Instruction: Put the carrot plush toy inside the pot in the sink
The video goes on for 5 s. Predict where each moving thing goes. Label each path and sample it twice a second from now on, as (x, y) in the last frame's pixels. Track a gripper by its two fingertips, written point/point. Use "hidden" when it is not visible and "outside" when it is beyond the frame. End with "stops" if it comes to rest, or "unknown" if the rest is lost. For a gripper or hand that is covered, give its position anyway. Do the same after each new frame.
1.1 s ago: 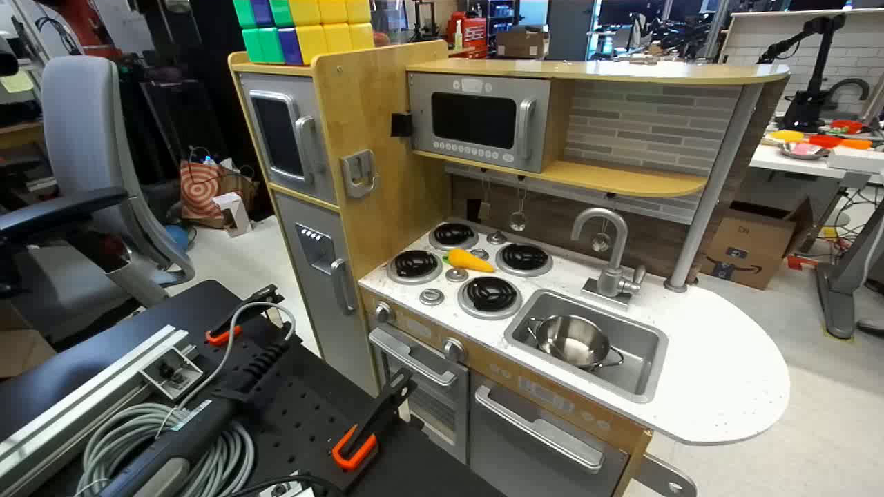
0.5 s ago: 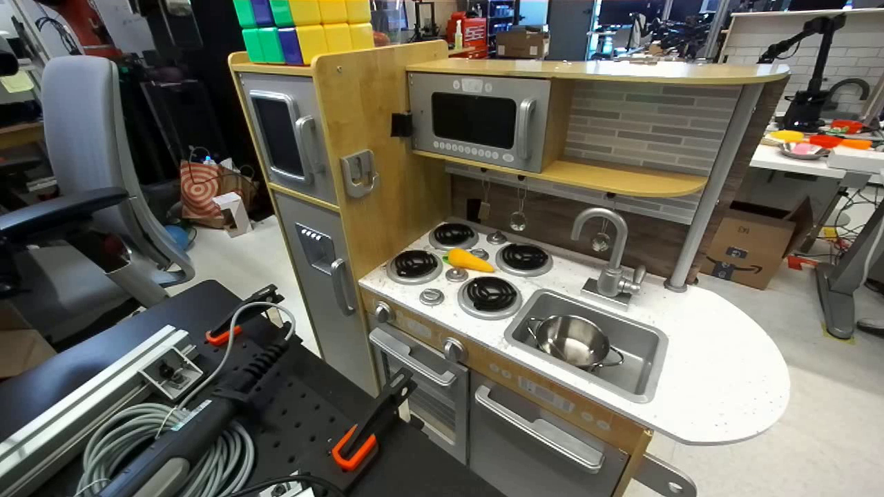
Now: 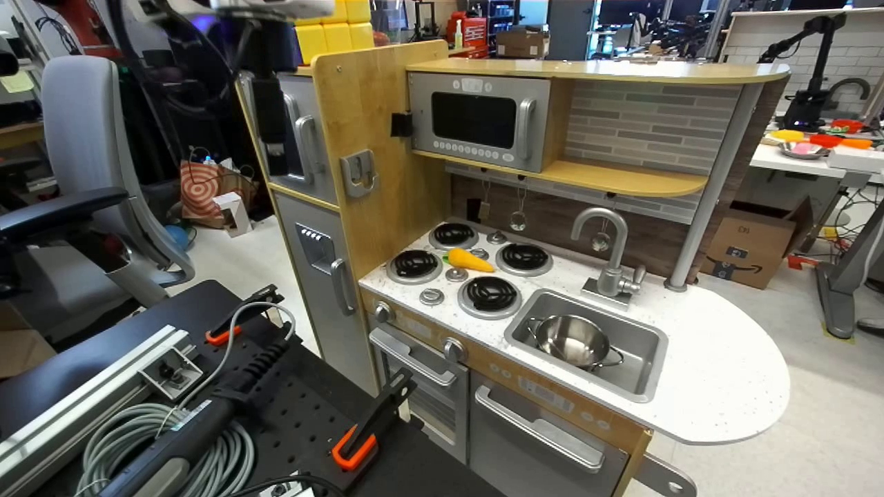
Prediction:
gripper: (279, 171)/(277, 161) (387, 225)/(392, 207) (442, 228)/(445, 211) (448, 232)/(449, 212) (476, 262)/(470, 239) (488, 266)/(478, 243) (479, 261)/(470, 238) (468, 265)/(461, 243) (471, 268)/(464, 248) (476, 270)/(470, 254) (480, 262)/(478, 258)

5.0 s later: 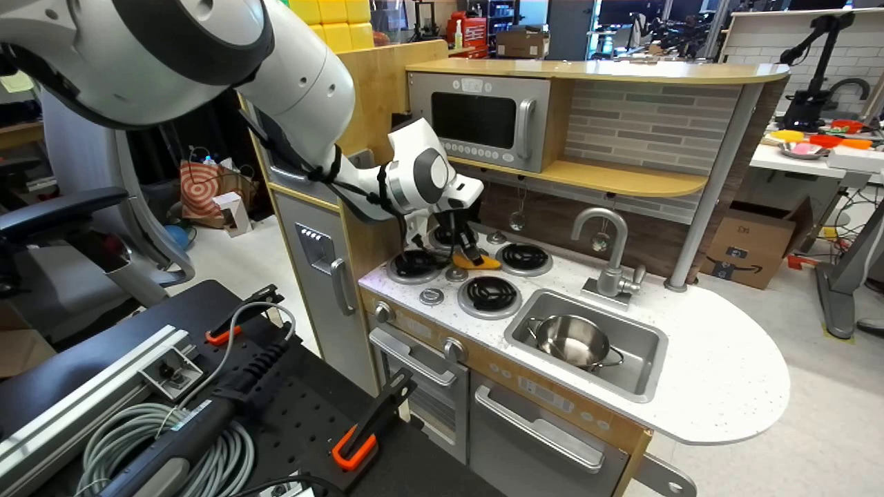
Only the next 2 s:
orange carrot plush toy: (474, 260) (507, 275) (547, 309) (574, 311) (564, 340)
gripper: (480, 262)/(478, 258) (516, 279)/(516, 276) (555, 315)/(555, 312) (584, 313)/(585, 311) (584, 317)/(589, 301)

